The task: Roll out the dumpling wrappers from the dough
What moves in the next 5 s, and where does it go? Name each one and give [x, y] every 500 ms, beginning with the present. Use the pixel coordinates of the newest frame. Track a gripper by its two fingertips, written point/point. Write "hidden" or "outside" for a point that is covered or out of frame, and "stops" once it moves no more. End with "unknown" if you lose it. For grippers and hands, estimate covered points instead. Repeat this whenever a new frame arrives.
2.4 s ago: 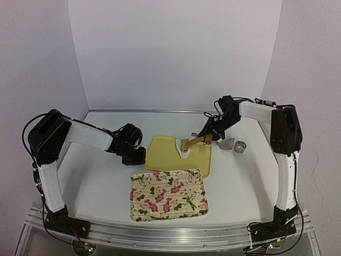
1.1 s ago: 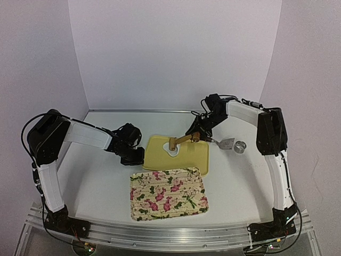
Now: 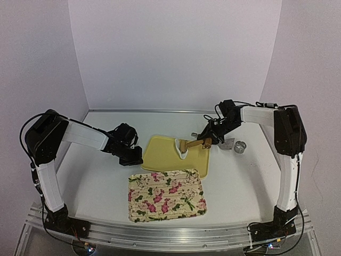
wooden double-ended roller: [196, 143] [199, 144] [202, 145] [203, 147] [203, 149] [203, 152] [194, 147] [184, 140] [182, 147] [181, 151] [178, 152]
white dough: [181, 149] [184, 150] [186, 150] [186, 151] [183, 152] [180, 153] [176, 153] [171, 154] [169, 154] stops
right gripper: [197, 139]/[202, 145] [200, 140]/[204, 146] [202, 141]/[207, 147] [203, 142]/[208, 148] [203, 144]/[208, 149] [202, 146]/[208, 150] [193, 141]/[200, 145] [183, 134]/[189, 138] [181, 141]/[188, 146] [181, 146]/[187, 150] [178, 146]/[184, 150]

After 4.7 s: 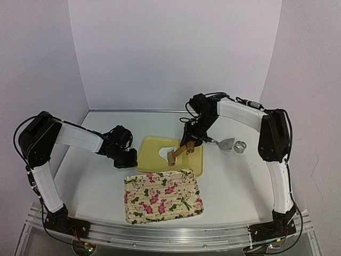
wooden double-ended roller: [181, 151] [177, 152] [174, 153] [172, 153] [178, 150] [185, 148] [188, 147] [187, 148] [184, 148] [183, 148] [188, 149]
white dough: [167, 154] [167, 155] [166, 155] [167, 155] [170, 155] [174, 155] [178, 154] [176, 155] [172, 156] [169, 157] [173, 156]
left gripper: [137, 165]/[137, 162] [137, 165]/[137, 162] [137, 165]/[137, 162] [137, 165]/[137, 162] [139, 168]/[139, 165] [141, 172]/[141, 168] [134, 164]/[142, 163] [136, 155]/[145, 153] [141, 155]/[145, 153] stops
right gripper: [180, 146]/[186, 150] [177, 146]/[183, 151] [173, 147]/[180, 152] [171, 147]/[178, 152] [177, 145]/[183, 149] [183, 142]/[190, 146] [186, 142]/[192, 146] [185, 143]/[192, 147] [184, 143]/[191, 147] [183, 143]/[190, 147] [189, 144]/[195, 149]

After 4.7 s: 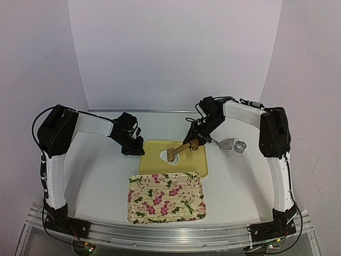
wooden double-ended roller: [183, 148] [192, 149] [193, 149] [195, 149] [198, 149] [206, 147] [213, 141] [223, 134] [215, 138] [208, 142] [206, 143]
white dough: [169, 157] [175, 155] [177, 154] [180, 153] [183, 153] [191, 152] [193, 152] [198, 153] [197, 153] stops
right gripper: [183, 143]/[190, 148] [193, 144]/[199, 149] [194, 145]/[200, 149] [196, 145]/[202, 149] [199, 144]/[204, 149] [206, 142]/[212, 147] [211, 136]/[218, 140] [221, 129]/[228, 132] [213, 133]/[220, 136] [206, 137]/[213, 140] [204, 137]/[210, 141]

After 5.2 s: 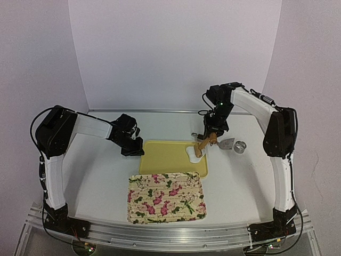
wooden double-ended roller: [205, 143] [202, 140] [202, 142] [201, 146] [201, 147] [200, 147] [198, 146] [196, 146] [193, 146] [191, 146] [180, 145]
white dough: [196, 154] [196, 154] [195, 154] [194, 154] [194, 154] [193, 154] [191, 153] [190, 152] [188, 151] stops
right gripper: [204, 138]/[210, 141] [201, 133]/[207, 138] [200, 136]/[207, 140] [200, 141]/[207, 145] [200, 141]/[207, 145] [199, 141]/[206, 145] [197, 141]/[204, 145] [195, 140]/[202, 145] [193, 140]/[200, 145] [191, 140]/[197, 145] [180, 139]/[187, 143]

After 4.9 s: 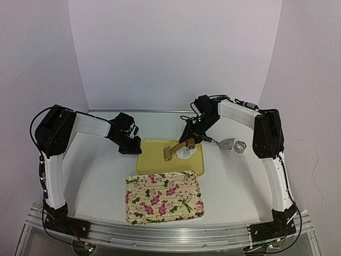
wooden double-ended roller: [179, 147] [185, 134] [192, 138] [199, 141] [197, 142] [194, 143] [204, 146] [210, 148] [214, 150] [199, 132] [198, 143]
right gripper: [179, 142]/[185, 146] [185, 127]/[191, 133] [192, 132]/[198, 137] [199, 136]/[205, 141] [199, 137]/[204, 142] [196, 138]/[201, 143] [206, 140]/[211, 145] [211, 142]/[217, 147] [215, 145]/[221, 150] [200, 126]/[206, 131] [199, 137]/[204, 143]

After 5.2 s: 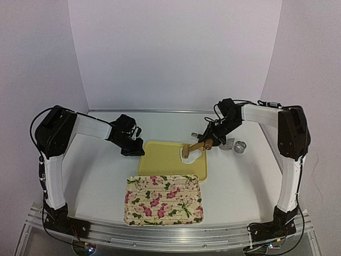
wooden double-ended roller: [197, 147] [201, 150] [205, 152] [206, 153] [208, 153] [209, 154] [212, 155] [221, 149] [226, 151] [227, 162] [228, 173]
left gripper: [143, 156]/[145, 153] [143, 156]/[145, 153] [143, 156]/[145, 153] [143, 156]/[145, 153] [143, 156]/[145, 153] [143, 156]/[144, 154] [143, 156]/[144, 154] [141, 157]/[142, 154] [138, 157]/[140, 155] [135, 158]/[138, 156] [132, 159]/[137, 157]
right gripper: [198, 141]/[204, 147] [203, 145]/[208, 150] [207, 147]/[212, 153] [208, 148]/[213, 153] [209, 148]/[214, 153] [211, 149]/[215, 154] [214, 150]/[219, 155] [221, 143]/[227, 149] [228, 146]/[234, 153] [232, 159]/[240, 167] [236, 171]/[245, 182]

